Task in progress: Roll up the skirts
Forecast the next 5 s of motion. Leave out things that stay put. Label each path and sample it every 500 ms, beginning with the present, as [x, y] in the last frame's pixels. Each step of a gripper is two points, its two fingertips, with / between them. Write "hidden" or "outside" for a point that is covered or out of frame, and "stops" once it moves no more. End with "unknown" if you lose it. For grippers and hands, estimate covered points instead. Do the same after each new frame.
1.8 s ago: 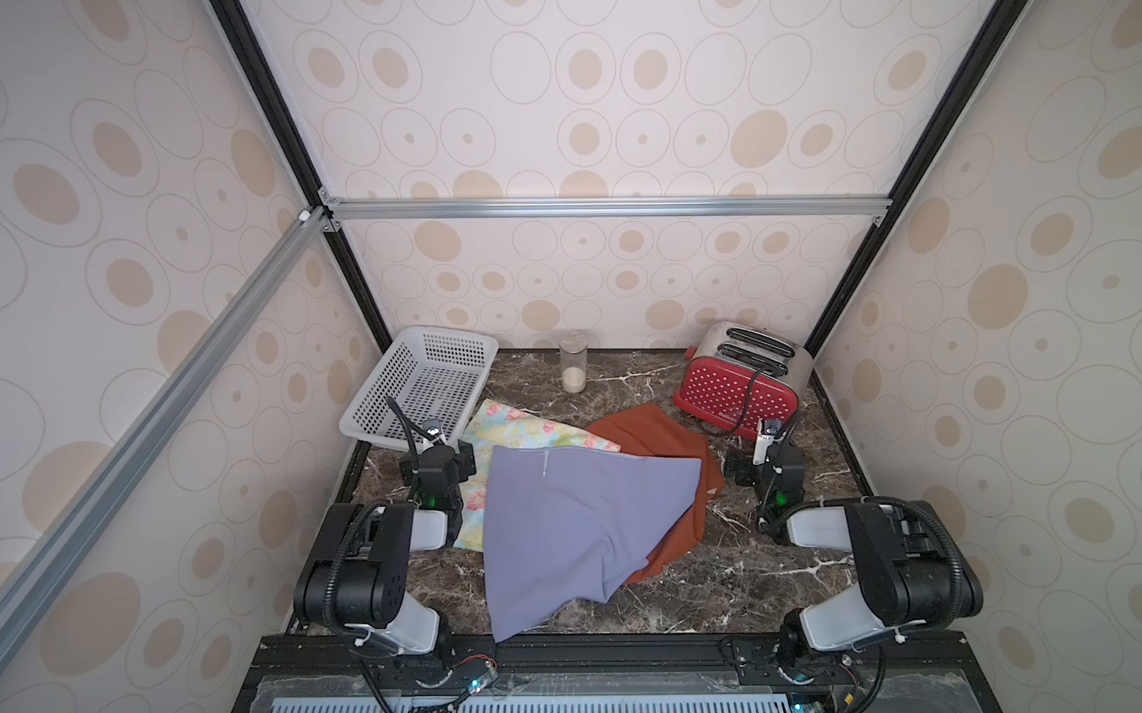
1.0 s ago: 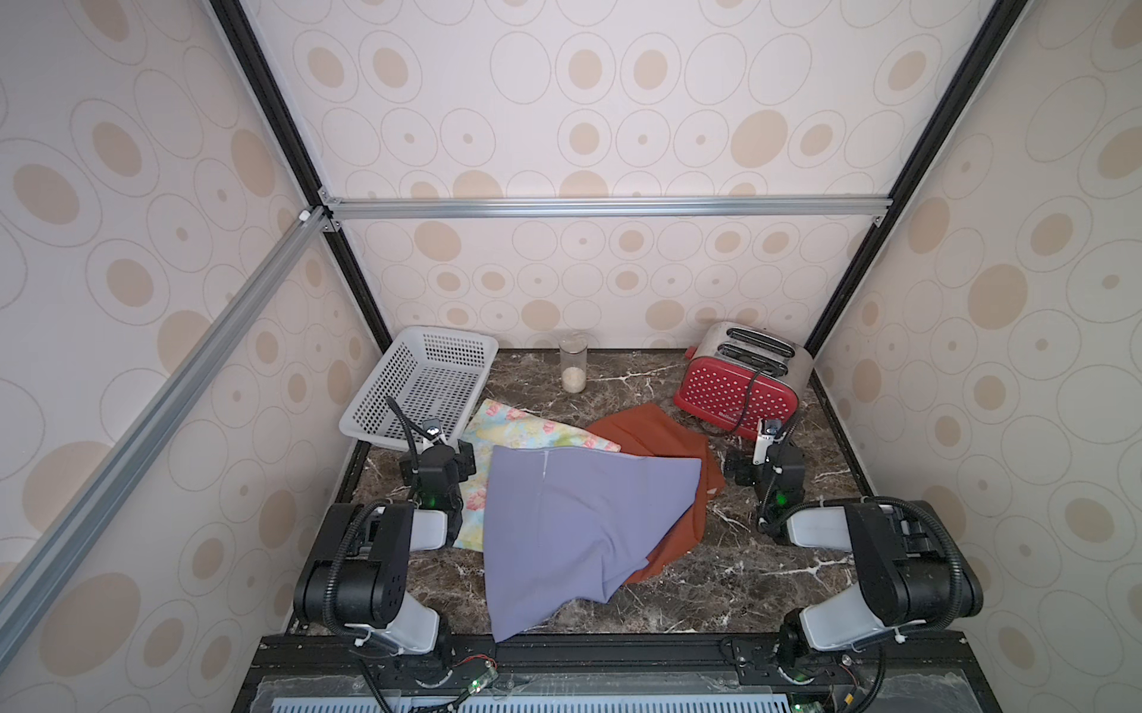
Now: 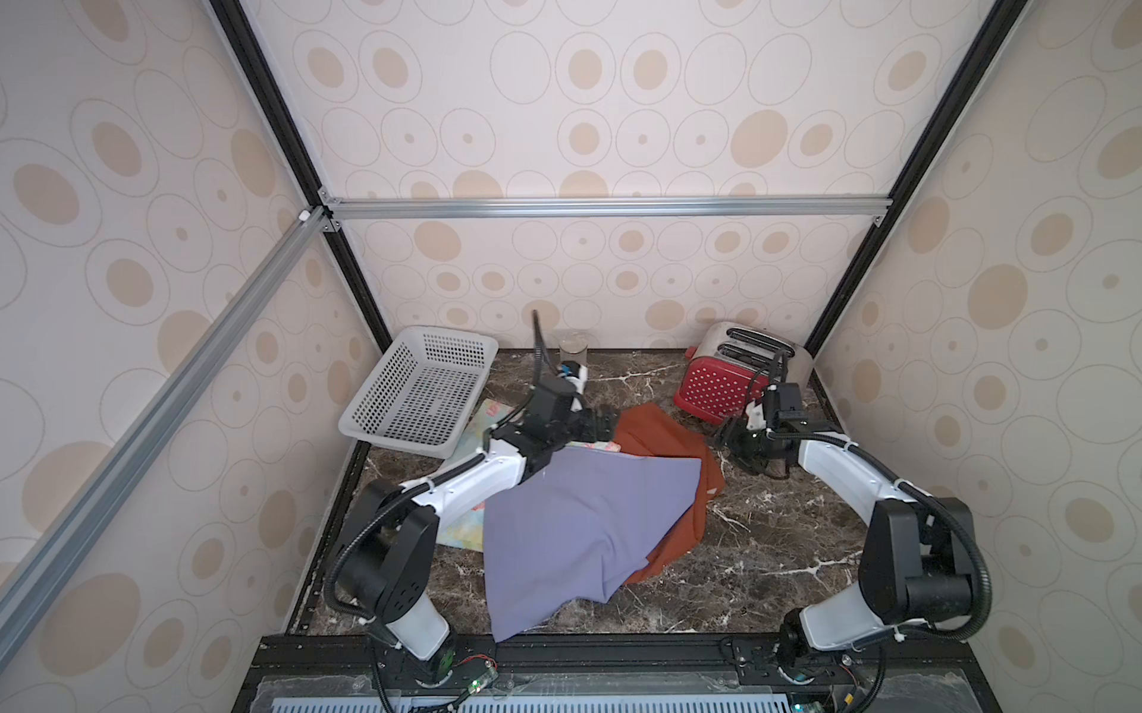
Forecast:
lavender skirt: [575, 524] [575, 524] [575, 524] [575, 524] [572, 525] [565, 529] [562, 493] [555, 489] [623, 475] [699, 479] [735, 496]
rust-orange skirt: [646, 485] [646, 485] [646, 485] [646, 485] [647, 484] [648, 482] [614, 429] [602, 448] [678, 436] [724, 428] [732, 435]
robot's left gripper: [573, 408]/[613, 410] [635, 465]/[670, 486] [668, 486]/[669, 486] [651, 416]/[678, 436] [647, 491]/[674, 524] [662, 499]/[663, 500] [572, 385]/[573, 386] [579, 398]/[580, 398] [669, 374]/[670, 375] [783, 384]/[784, 384] [664, 403]/[708, 407]
robot's right gripper: [706, 436]/[727, 453] [700, 459]/[726, 484] [711, 460]/[739, 489] [707, 461]/[737, 489] [725, 459]/[757, 488] [719, 462]/[750, 490] [630, 471]/[669, 487] [606, 460]/[646, 475] [664, 447]/[702, 464] [765, 420]/[804, 441] [700, 463]/[735, 477]

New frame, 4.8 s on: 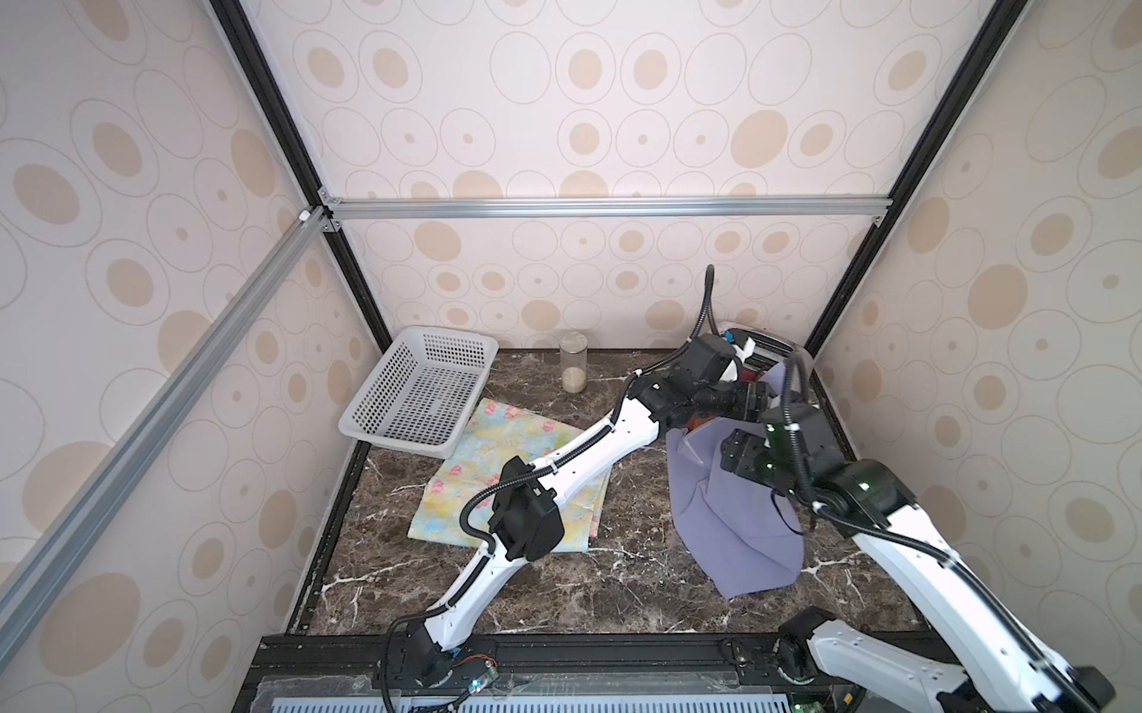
lavender skirt: [735, 496] [735, 497] [761, 506] [782, 517] stops
rust-orange skirt: [732, 437] [733, 433] [738, 432] [749, 431] [757, 431] stops
pastel floral skirt: [516, 481] [516, 481] [516, 481] [517, 478] [526, 480] [534, 487] [539, 494] [538, 493] [538, 496] [543, 495] [551, 494]
white plastic basket: [421, 389] [421, 389] [421, 389] [422, 390] [430, 393] [436, 394] [437, 394] [410, 389] [396, 383] stops
robot's left gripper: [744, 393]/[778, 398] [560, 415]/[608, 413] [536, 507]/[581, 502] [566, 514]/[609, 519] [593, 510]/[595, 510] [579, 519]/[607, 531] [527, 425]/[557, 422] [473, 404]/[500, 396] [468, 374]/[498, 361] [524, 441]/[567, 424] [468, 564]/[505, 534]
robot's right gripper: [725, 440]/[763, 455] [676, 468]/[705, 482] [721, 498]/[743, 516] [761, 495]/[781, 520] [658, 458]/[685, 473] [613, 462]/[631, 473] [622, 470]/[622, 470] [623, 477]/[623, 477] [624, 483]/[624, 484] [633, 478]/[633, 478] [634, 471]/[634, 471]

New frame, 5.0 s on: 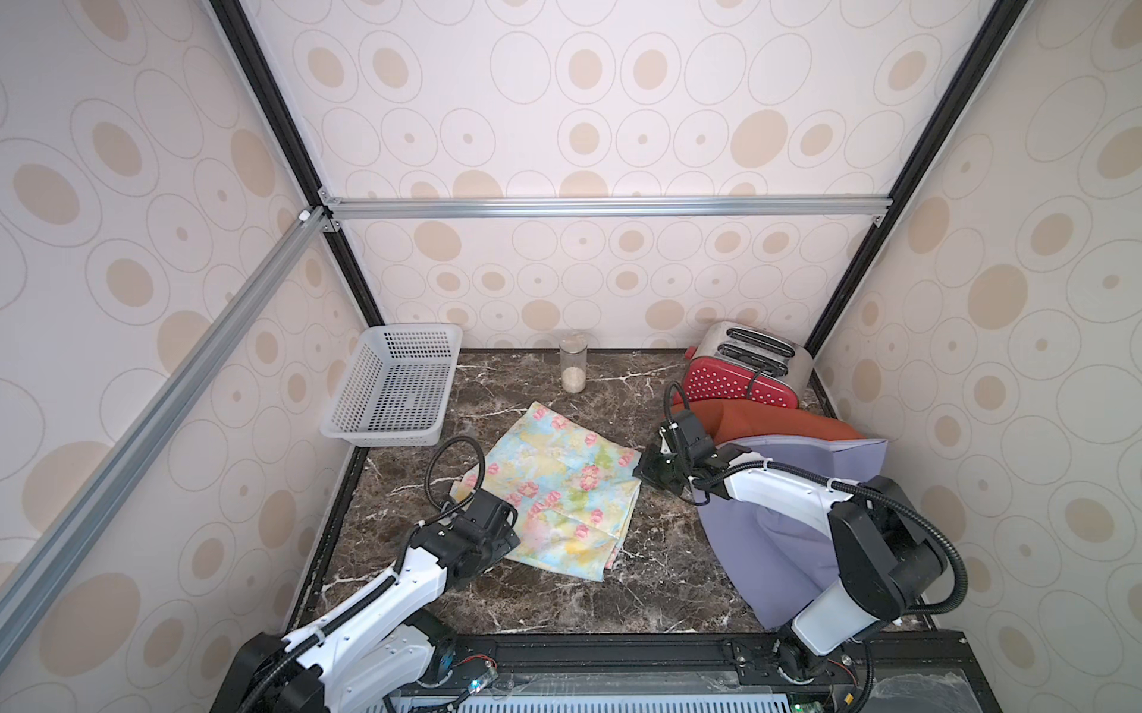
pastel floral skirt: [551, 494] [567, 468] [587, 436] [599, 459] [606, 456] [601, 461] [591, 474] stops
robot's left gripper: [468, 564]/[505, 534] [507, 473]/[507, 472] [503, 388]/[524, 380] [494, 474]/[530, 458] [514, 468]/[537, 457] [519, 414]/[522, 413] [518, 420]/[528, 417] [553, 528]/[573, 523] [563, 551]/[586, 534] [551, 564]/[577, 548] [582, 557]/[582, 557]
robot's right gripper: [634, 471]/[634, 471] [641, 453]/[642, 453] [656, 431]/[656, 431] [682, 474]/[682, 474] [691, 467]/[691, 467] [679, 464]/[679, 464] [672, 478]/[672, 479] stops

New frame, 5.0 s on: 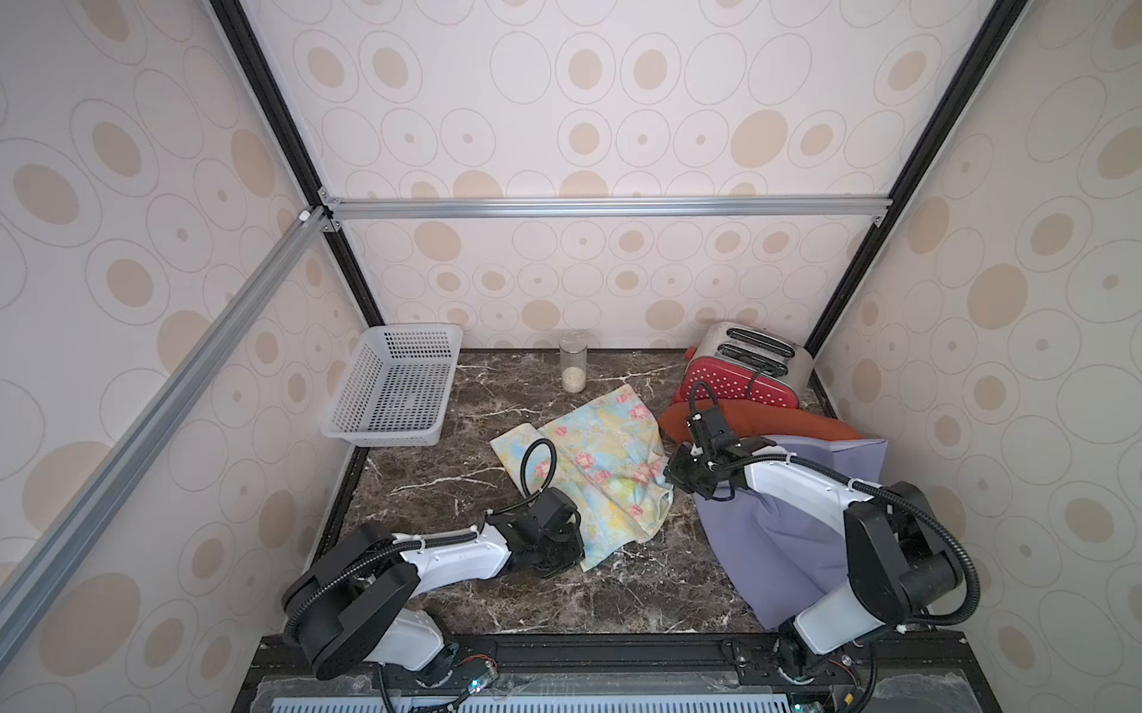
pastel floral skirt: [589, 474] [592, 424] [580, 454] [583, 487] [582, 499] [582, 501] [582, 501] [582, 501] [574, 499] [562, 495] [564, 488]
robot's left gripper: [582, 557]/[582, 557] [544, 416]/[544, 415] [525, 472]/[525, 472] [490, 505]/[529, 484] [461, 488]/[491, 470] [455, 472]/[477, 455] [460, 463]/[478, 448] [462, 458]/[478, 445] [470, 451]/[471, 451] [444, 441]/[445, 440] [466, 405]/[467, 404]
robot's right gripper: [667, 477]/[667, 477] [654, 415]/[655, 415] [659, 466]/[661, 468] [667, 488]/[688, 500] [619, 451]/[638, 459] [504, 559]/[528, 549] [503, 580]/[524, 567] [513, 597]/[532, 581] [529, 589]/[529, 589] [524, 593]/[524, 593] [564, 551]/[564, 551]

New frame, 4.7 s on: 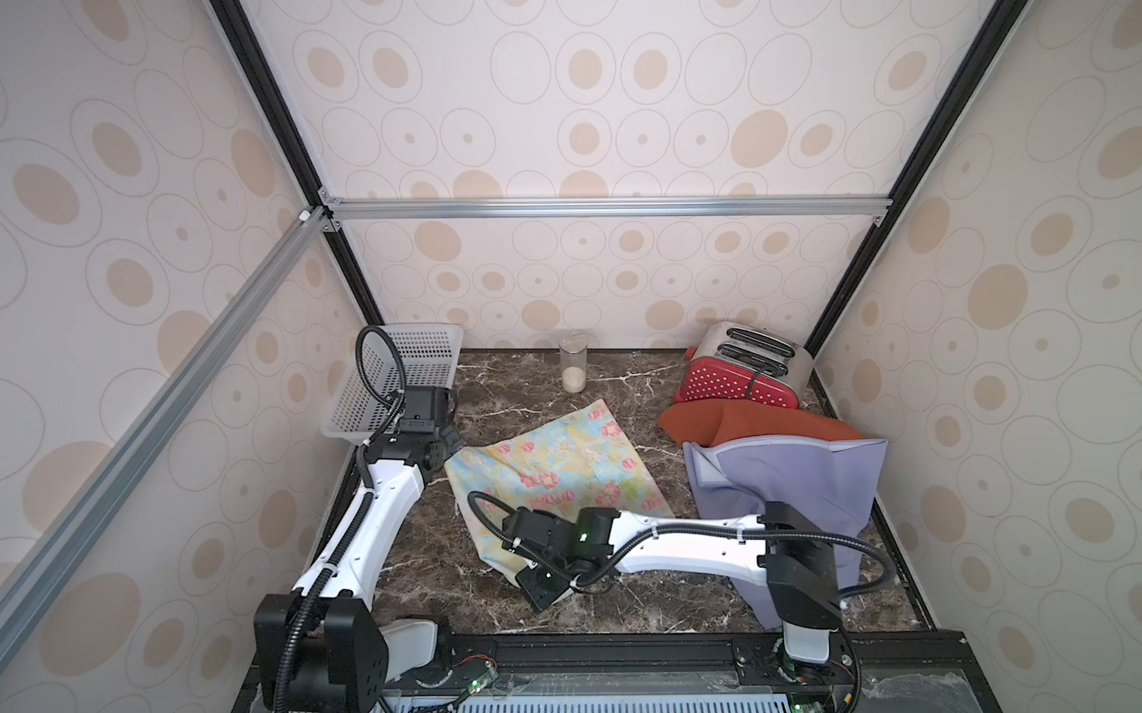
pastel floral skirt: [557, 494] [569, 485] [585, 478] [594, 478] stops
robot's left gripper: [435, 444]/[435, 444] [507, 389]/[507, 389] [564, 375]/[565, 375] [584, 376]/[590, 372] [565, 383]/[586, 370] [538, 440]/[551, 432] [534, 441]/[549, 433] [525, 437]/[555, 424] [581, 532]/[600, 530] [588, 542]/[610, 541] [584, 556]/[611, 550]
robot's right gripper: [529, 590]/[529, 590] [588, 536]/[588, 536] [631, 511]/[631, 511] [650, 514]/[650, 514] [661, 505]/[668, 507] [632, 493]/[639, 495] [647, 503]/[652, 504] [612, 507]/[627, 506] [636, 492]/[647, 493] [647, 496]/[657, 499] [645, 498]/[659, 503]

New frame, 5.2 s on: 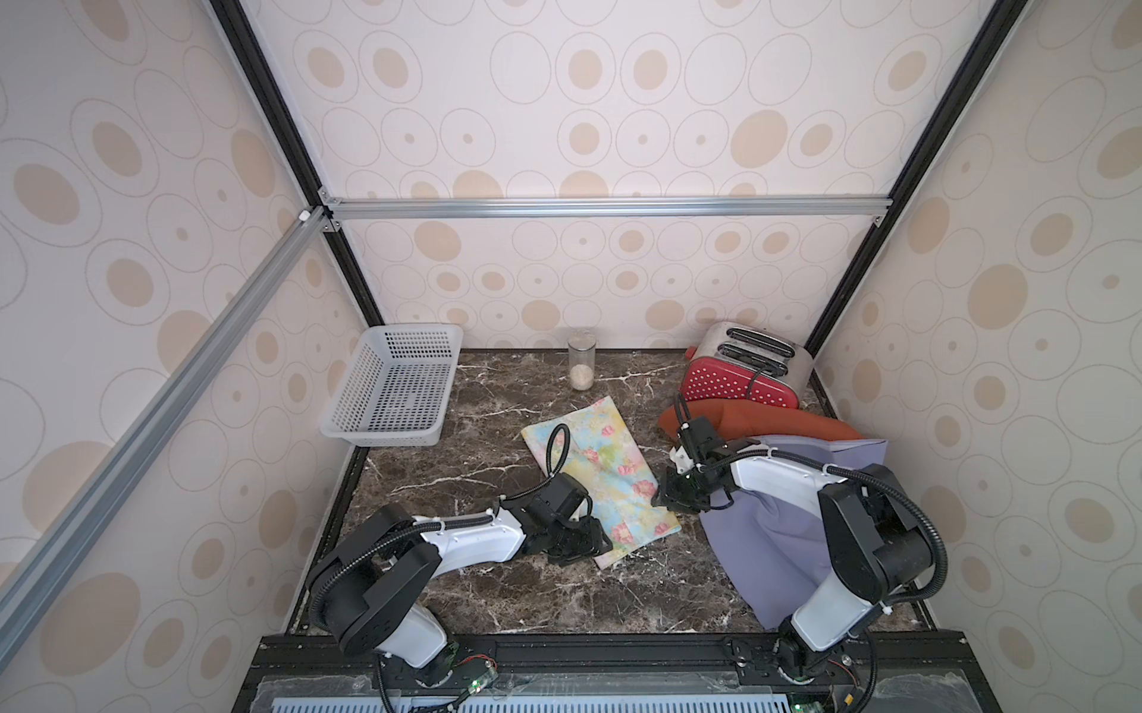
pastel floral skirt: [601, 479] [597, 477] [583, 487] [568, 496] [562, 490] [562, 490] [562, 490] [562, 490] [562, 485] [567, 467] [569, 458]
robot's left gripper: [590, 555]/[611, 548] [589, 545]/[590, 544] [540, 545]/[542, 544] [517, 546]/[518, 545] [496, 522]/[522, 512] [476, 520]/[509, 497] [470, 516]/[504, 488] [461, 512]/[495, 481] [462, 507]/[493, 479] [486, 508]/[517, 485] [493, 504]/[525, 483]
robot's right gripper: [652, 501]/[666, 506] [657, 508]/[668, 513] [581, 552]/[592, 559] [601, 545]/[622, 553] [593, 546]/[612, 530] [587, 559]/[593, 528] [587, 573]/[584, 542] [576, 564]/[575, 551] [570, 544]/[571, 543] [575, 512]/[576, 512] [582, 499]/[583, 499]

